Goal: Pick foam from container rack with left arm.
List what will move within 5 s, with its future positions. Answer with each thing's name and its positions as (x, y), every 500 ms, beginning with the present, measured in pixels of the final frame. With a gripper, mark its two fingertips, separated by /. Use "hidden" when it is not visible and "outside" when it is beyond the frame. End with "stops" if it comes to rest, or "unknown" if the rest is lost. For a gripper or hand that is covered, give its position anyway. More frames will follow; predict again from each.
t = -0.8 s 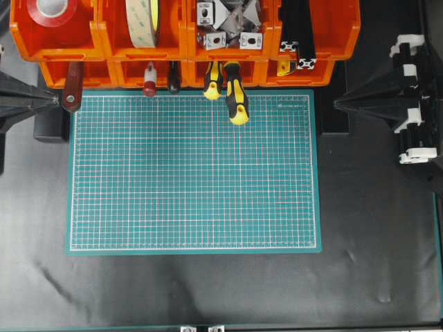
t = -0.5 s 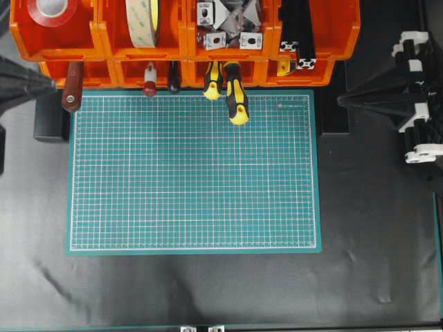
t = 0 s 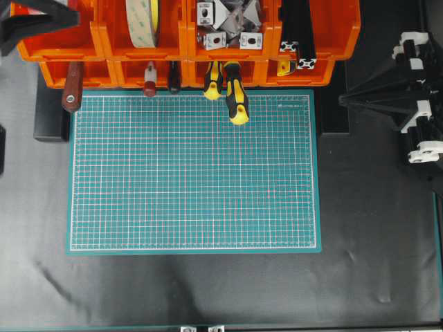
foam tape roll: (143, 15) (143, 15) (143, 15) (143, 15) (143, 15) (136, 7) (133, 33) (157, 127) (181, 179) (182, 184) (189, 199)
left gripper: (79, 16)/(79, 21) outside outside outside outside outside outside (137, 142)/(143, 172) (176, 195)/(179, 217) (181, 200)/(184, 220) (179, 194)/(182, 220)
right gripper: (339, 98)/(339, 102) (340, 103)/(340, 107) (341, 110)/(341, 114) (347, 111)/(347, 115) (347, 117)/(347, 121) stops

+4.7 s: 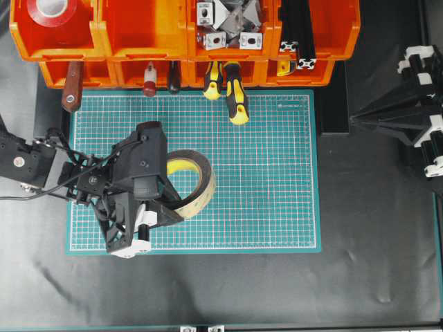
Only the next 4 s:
foam tape roll: (182, 184) (193, 208) (204, 232) (211, 247) stops
left gripper: (181, 200)/(184, 220) (178, 191)/(181, 220) (175, 181)/(178, 219) (174, 176)/(176, 219) outside outside outside outside (13, 102)/(12, 105)
right gripper: (350, 118)/(350, 122) (351, 118)/(351, 122) (351, 118)/(351, 122) (352, 117)/(352, 121) (354, 116)/(354, 120) (356, 115)/(356, 119) (358, 114)/(358, 119) (361, 114)/(361, 118) (363, 113)/(363, 118)

